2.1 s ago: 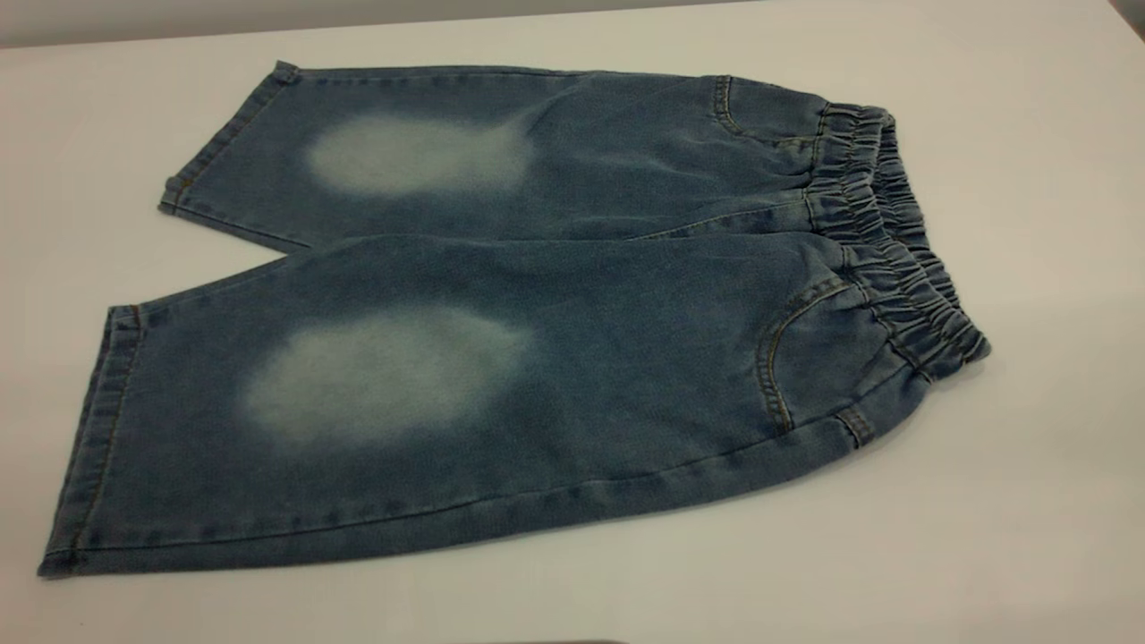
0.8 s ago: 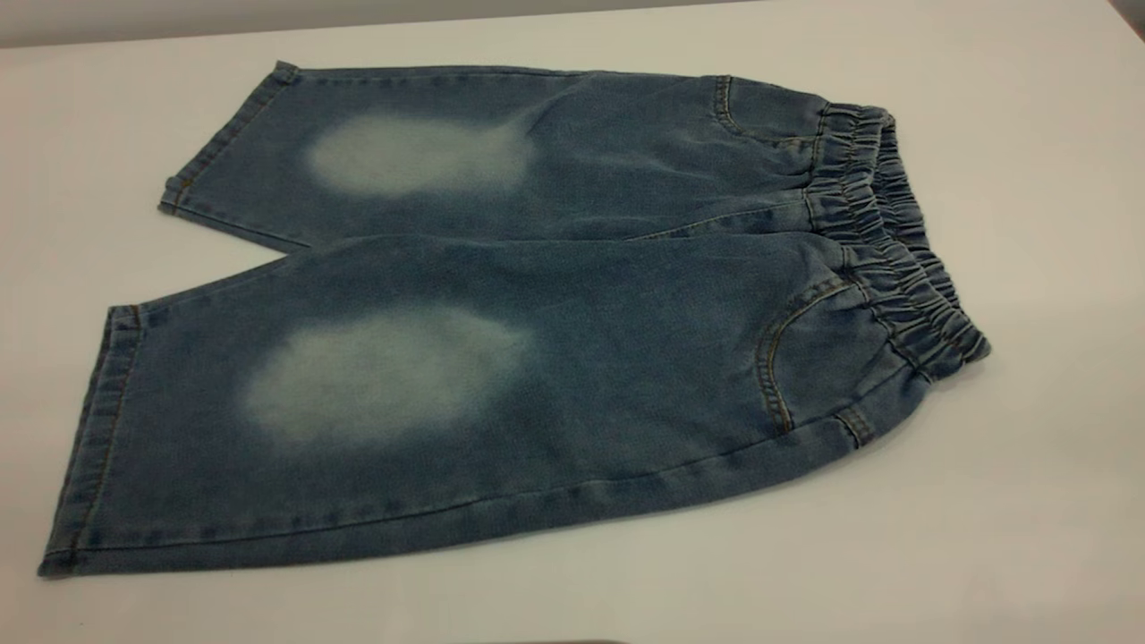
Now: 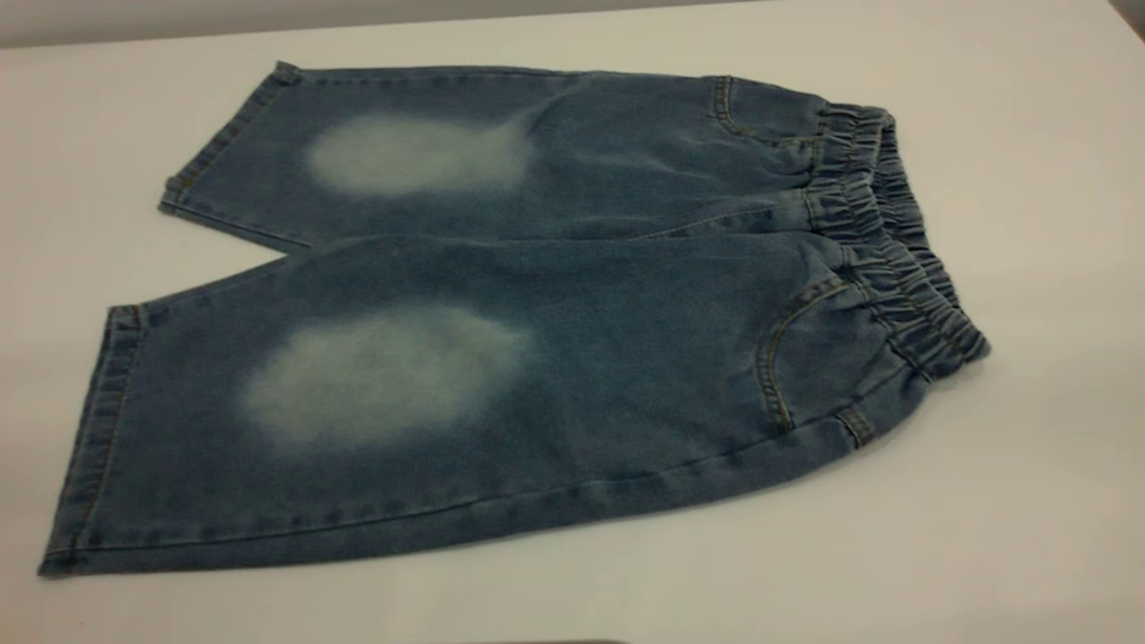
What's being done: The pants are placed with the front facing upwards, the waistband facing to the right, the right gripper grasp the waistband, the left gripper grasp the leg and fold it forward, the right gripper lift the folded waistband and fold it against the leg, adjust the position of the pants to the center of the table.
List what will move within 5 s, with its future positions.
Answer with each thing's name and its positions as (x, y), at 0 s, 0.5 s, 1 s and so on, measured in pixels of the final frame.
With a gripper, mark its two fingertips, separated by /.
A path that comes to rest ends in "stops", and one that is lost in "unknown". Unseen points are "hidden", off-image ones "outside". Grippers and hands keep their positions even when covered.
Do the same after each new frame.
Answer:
left gripper: outside outside outside (89, 184)/(75, 207) (109, 187)/(94, 210) (111, 178)/(97, 200) (111, 176)/(97, 197) (116, 196)/(101, 217) (143, 321)/(125, 338) (93, 447)/(69, 461) (82, 547)/(51, 561)
right gripper: outside outside (999, 201)/(1112, 262) (941, 280)/(1041, 346) (930, 285)/(1017, 356) (896, 287)/(969, 365) (864, 276)/(924, 349) (885, 281)/(946, 334) (891, 286)/(929, 313) (890, 279)/(916, 297) (886, 269)/(911, 287)

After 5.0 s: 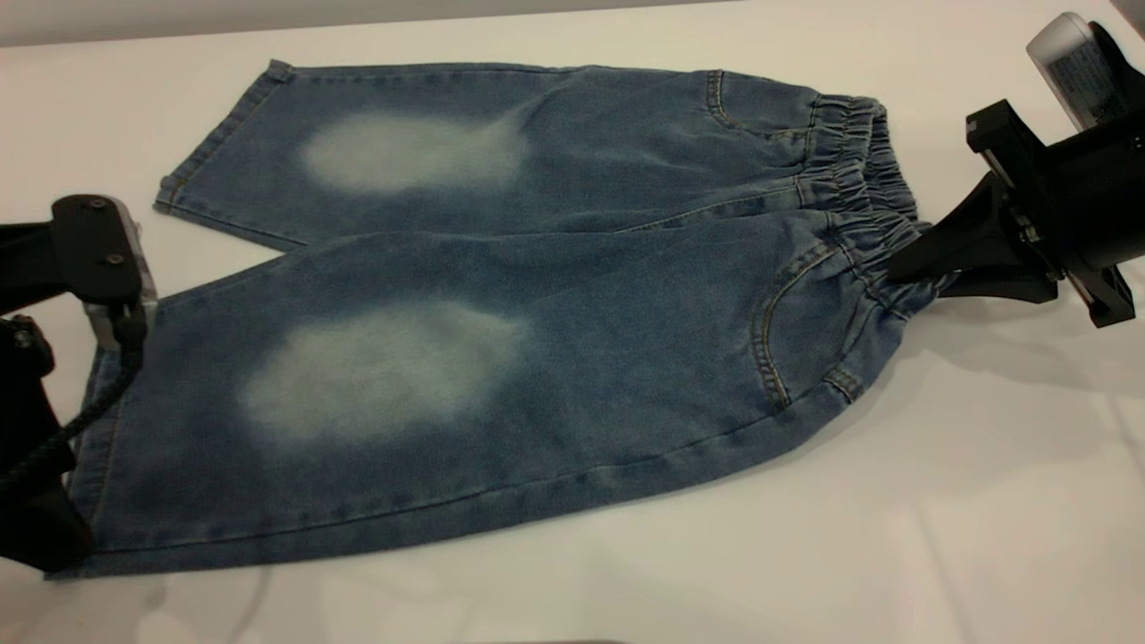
blue denim pants: (499, 306) (499, 306) (499, 306) (502, 303) (518, 278) (536, 248) (555, 218) (589, 206) (614, 199) (631, 197) (633, 202)
left gripper: (82, 555)/(50, 569) (106, 580)/(74, 583) (111, 547)/(93, 556) (120, 532)/(105, 543) (116, 400)/(103, 410) (110, 237)/(98, 248) (104, 75)/(93, 86) (250, 57)/(238, 66) (352, 63)/(338, 74) (379, 64)/(362, 80) (354, 41)/(334, 62)
right gripper: (886, 268)/(911, 286) (886, 267)/(911, 285) (886, 267)/(911, 284) (869, 250)/(896, 271) (896, 233)/(923, 255) (933, 216)/(961, 237) (970, 199)/(998, 220) (925, 164)/(944, 182) (925, 161)/(935, 178) (939, 152)/(953, 185) (901, 81)/(930, 172)

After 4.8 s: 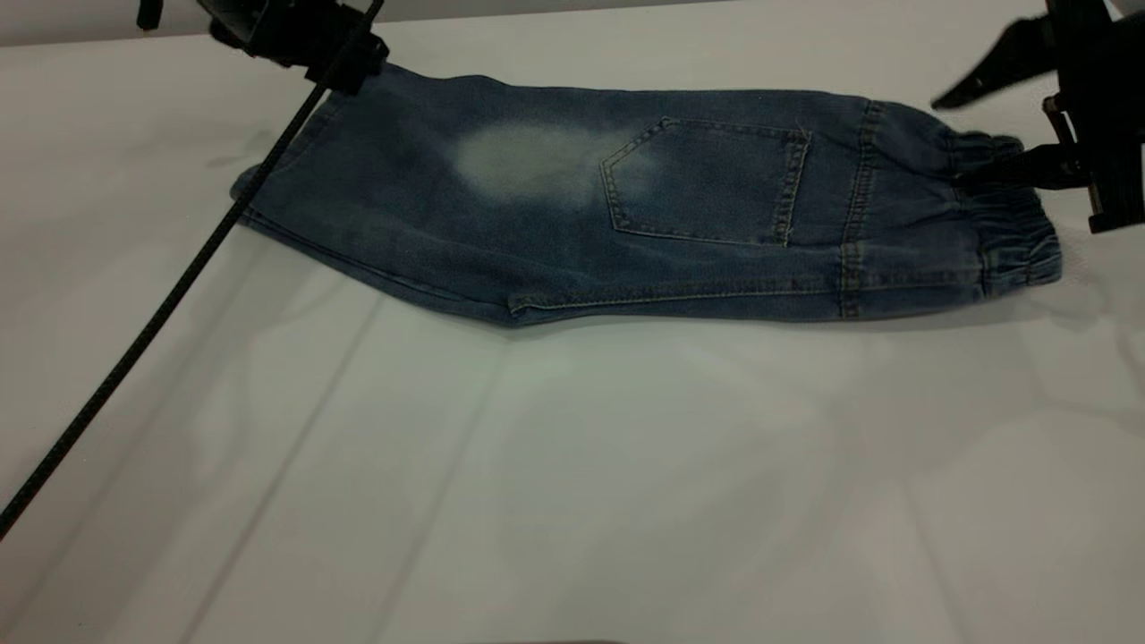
blue denim pants: (633, 202) (633, 202) (633, 202) (632, 202) (625, 196) (593, 172) (611, 176) (615, 178) (615, 178) (611, 176) (599, 177)
left gripper: (379, 63)/(354, 88) (314, 7)/(302, 20) (302, 0)/(294, 9) (321, 3)/(311, 15) (420, 24)/(395, 47) (610, 175)/(567, 201) (688, 218)/(647, 245) (571, 171)/(522, 202) (496, 130)/(443, 162) (483, 98)/(433, 130) (476, 79)/(428, 111)
right gripper: (934, 104)/(959, 177) (861, 88)/(903, 201) (908, 253)/(983, 346) (946, 210)/(1006, 284) (981, 191)/(999, 211) (948, 14)/(966, 34) outside outside outside outside outside

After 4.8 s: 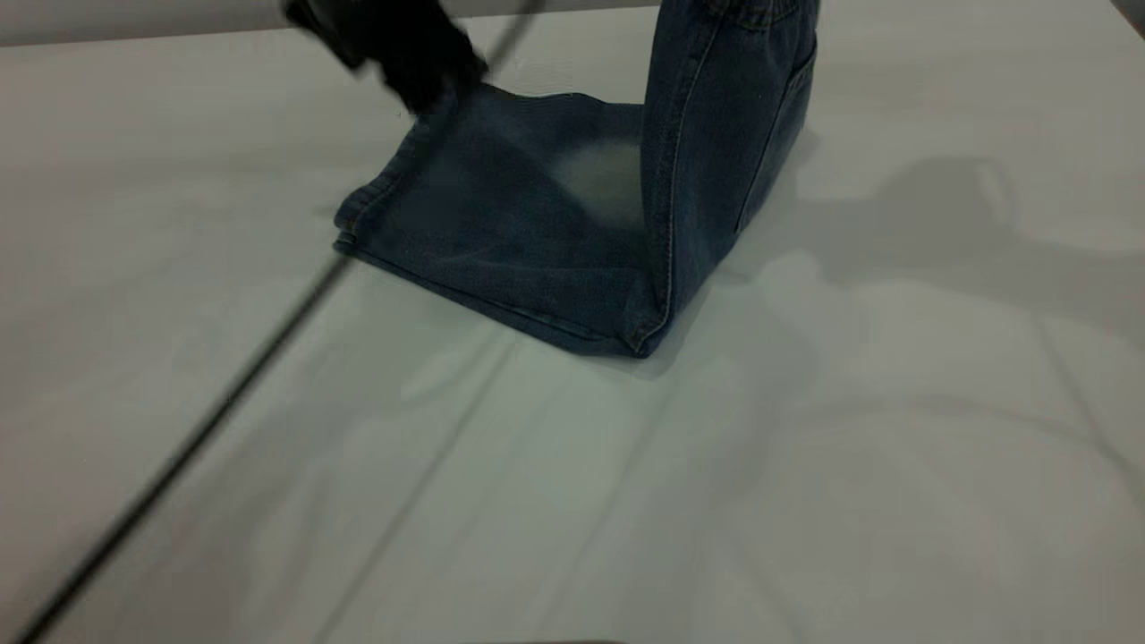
blue denim pants: (608, 175) (584, 180) (560, 185) (547, 186) (535, 187) (531, 188) (531, 189) (531, 191) (547, 200) (561, 207) (562, 206)
right gripper: outside outside (440, 39)/(458, 54) (387, 50)/(411, 64) (328, 67)/(419, 79) (352, 57)/(472, 57) (375, 108)/(484, 120) (392, 176)/(486, 207) (437, 249)/(527, 261) (475, 281)/(571, 261) outside

